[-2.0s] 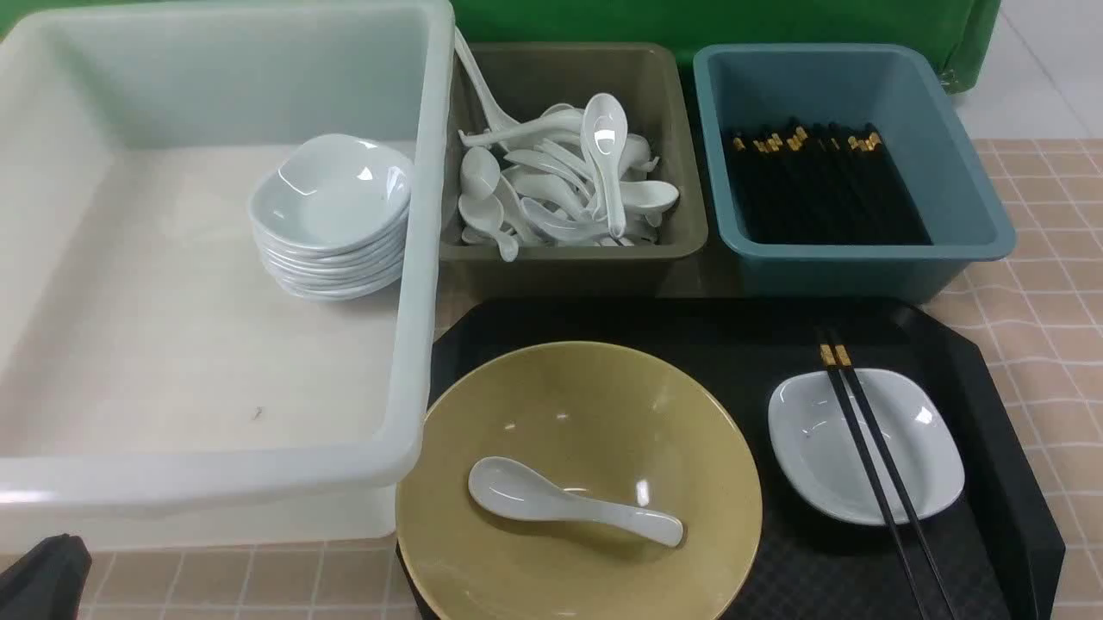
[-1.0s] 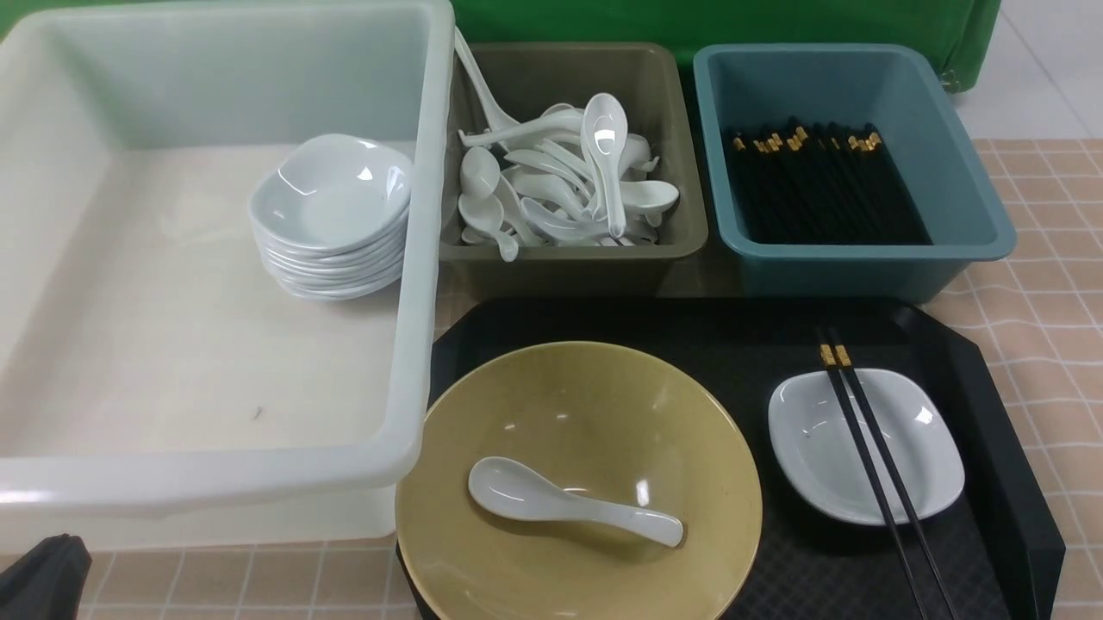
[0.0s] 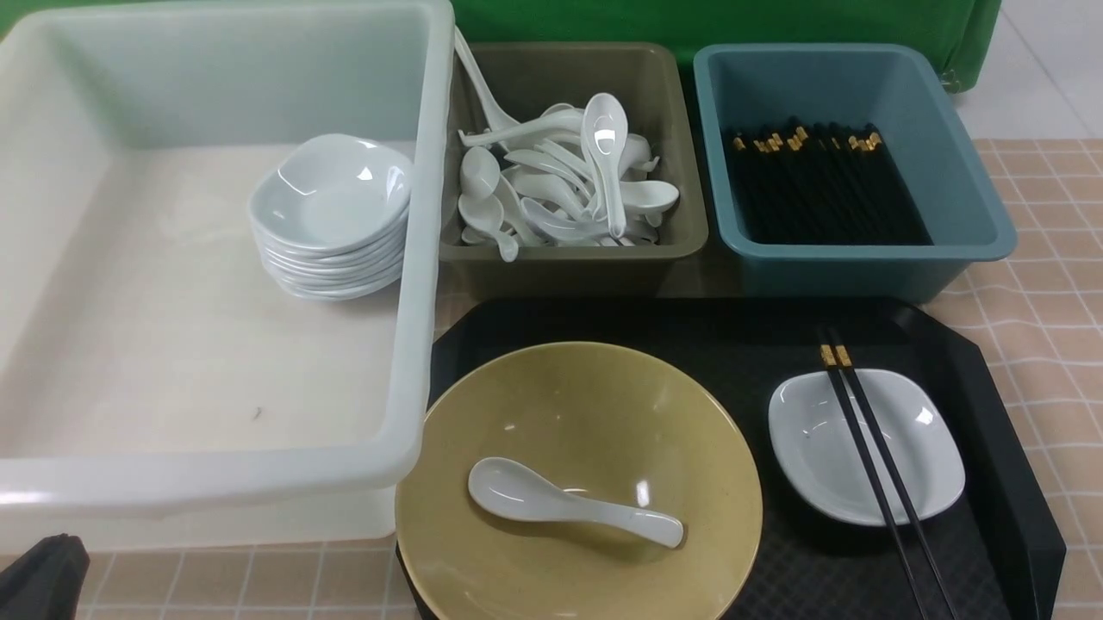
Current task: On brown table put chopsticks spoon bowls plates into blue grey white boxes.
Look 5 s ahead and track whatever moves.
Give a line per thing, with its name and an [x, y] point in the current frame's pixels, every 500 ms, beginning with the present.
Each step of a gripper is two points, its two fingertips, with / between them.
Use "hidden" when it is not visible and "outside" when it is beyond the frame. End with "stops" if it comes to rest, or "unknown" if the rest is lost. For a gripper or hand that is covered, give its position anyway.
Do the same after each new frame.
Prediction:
pair of black chopsticks: [881, 472] [881, 472] [881, 472] [881, 472] [881, 472] [881, 472] [869, 472] [878, 326] [866, 143] [852, 136] [850, 186]
robot's left gripper: [73, 552]/[73, 552] outside outside [27, 349]/[27, 349] [365, 389]/[365, 389] [514, 414]/[514, 414] [508, 402]/[508, 402] [526, 362]/[526, 362] [587, 70]/[587, 71] [547, 122]/[547, 122] [412, 221]/[412, 221]
robot's right gripper: outside outside outside outside [1002, 415]/[1016, 409] [820, 424]/[886, 395] [815, 455]/[866, 435] [853, 404]/[871, 394] [821, 22]/[842, 16] [820, 105]/[860, 100] [733, 119]/[786, 88]

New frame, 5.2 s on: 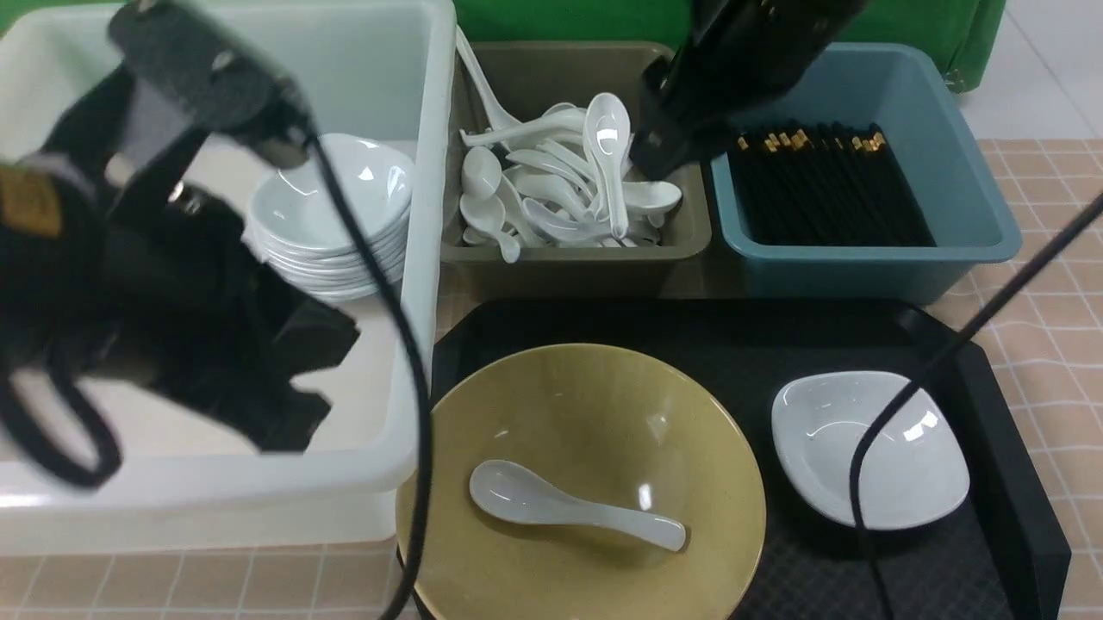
white soup spoon: [567, 503] [567, 503] [595, 443] [600, 291] [569, 76] [547, 147] [565, 186] [565, 186] [565, 186] hidden hidden
large yellow bowl: [579, 494] [579, 494] [589, 495] [595, 496] [595, 496] [595, 496] [597, 497] [629, 496] [517, 417] [152, 265] [97, 290]
robot's left gripper: [340, 330]/[340, 330] [316, 339]/[316, 339] [326, 344]/[326, 344] [361, 327]/[361, 328] [430, 220]/[431, 220] [499, 255]/[535, 281] [554, 326]/[589, 376] [575, 408]/[583, 416] [561, 273]/[562, 273] outside outside
robot's right gripper: [643, 171]/[691, 126] [610, 581]/[609, 505] [600, 540]/[602, 509] [614, 234]/[628, 211] [584, 99]/[632, 78] [672, 146]/[741, 92] [806, 231]/[858, 185] [818, 282]/[868, 236] [736, 363]/[747, 342] [460, 310]/[463, 302] [436, 404]/[438, 395]

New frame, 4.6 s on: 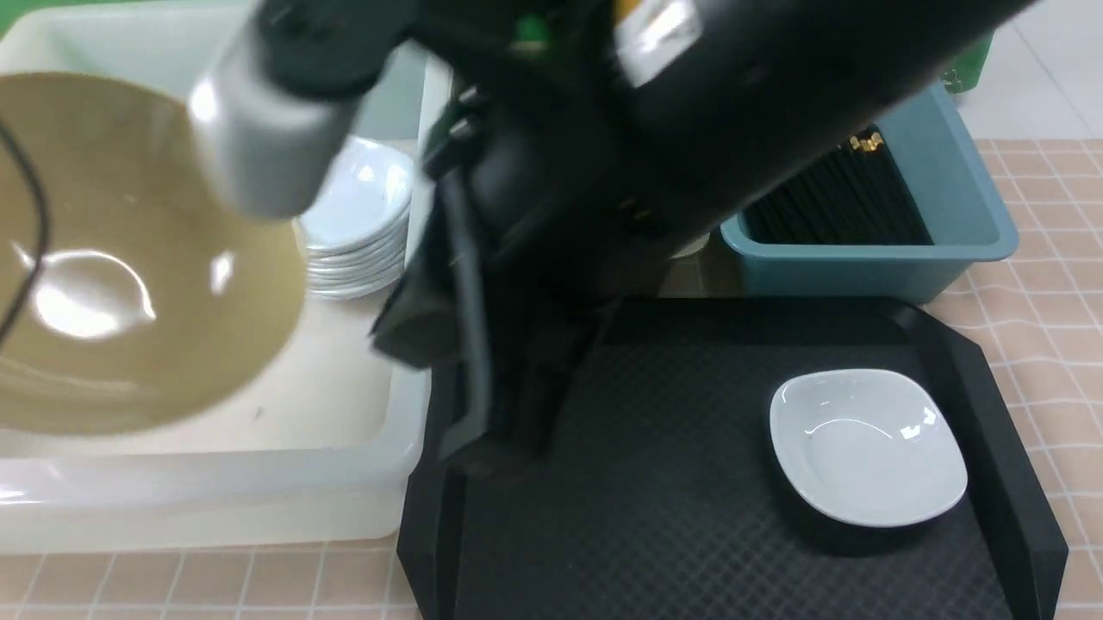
large yellow bowl: [90, 253] [98, 299] [91, 335] [70, 349] stops
small white dish: [869, 449] [869, 449] [869, 449] [869, 449] [869, 449] [869, 449] [873, 461] [641, 187] [336, 92] [289, 116] [307, 153]
robot's left gripper: outside outside outside [123, 98]/[195, 80] [692, 324]/[751, 348] [770, 392]/[822, 414] [817, 426]/[830, 431] [611, 118]/[612, 118] [202, 45]/[203, 45] [278, 157]/[278, 157] [254, 155]/[290, 153]
robot's right gripper: [400, 348]/[403, 340] [440, 401]/[442, 391] [526, 307]/[528, 297] [710, 162]/[715, 155] [1025, 273]/[1032, 267] outside outside [970, 329]/[975, 321] [583, 281]/[586, 271] [620, 166]/[624, 157] [644, 150]/[648, 142]

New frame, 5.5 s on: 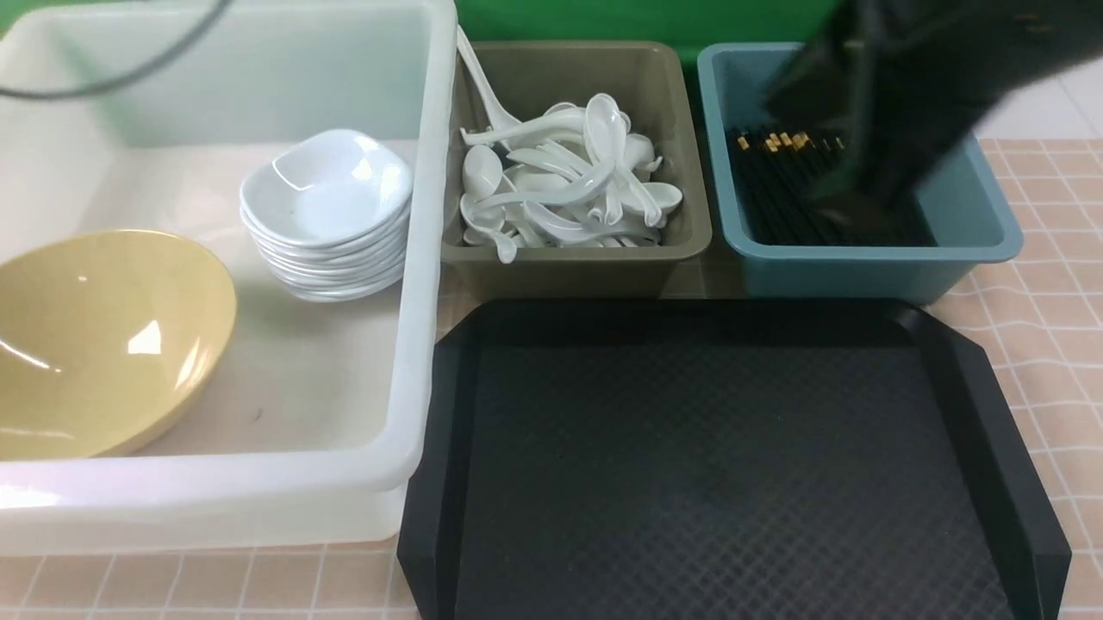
robot's right gripper: [795, 116]/[800, 107] [937, 220]/[944, 212] [1075, 198]/[1083, 188] [1060, 244]/[1068, 234] [1063, 330]/[1071, 322] outside outside stops

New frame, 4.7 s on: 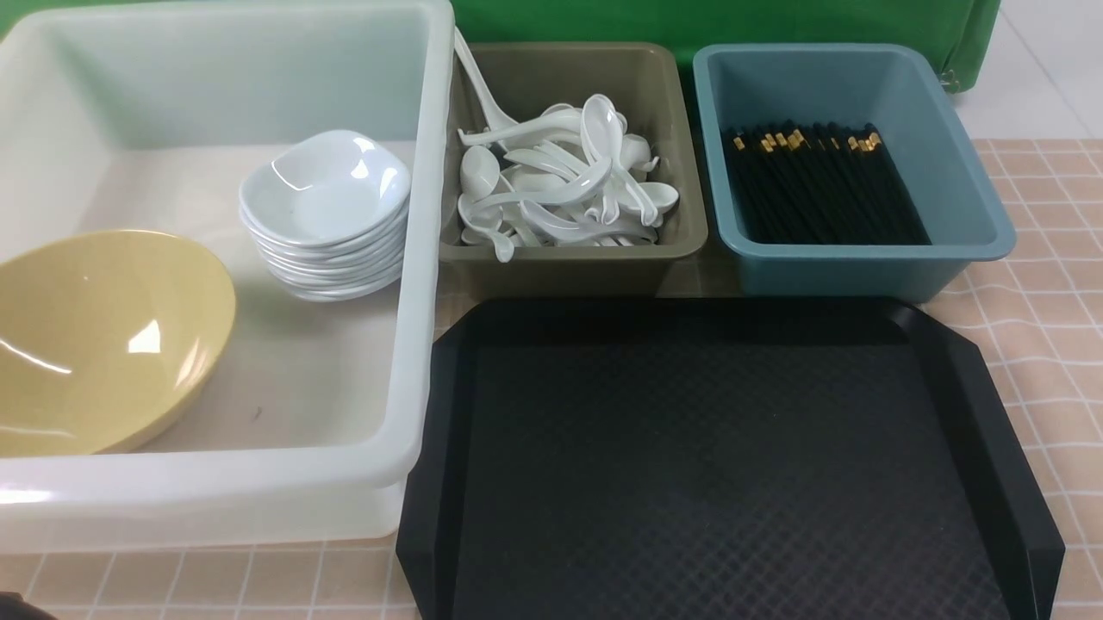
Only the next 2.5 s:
robot's left gripper: outside outside [66, 547]/[66, 547] stops

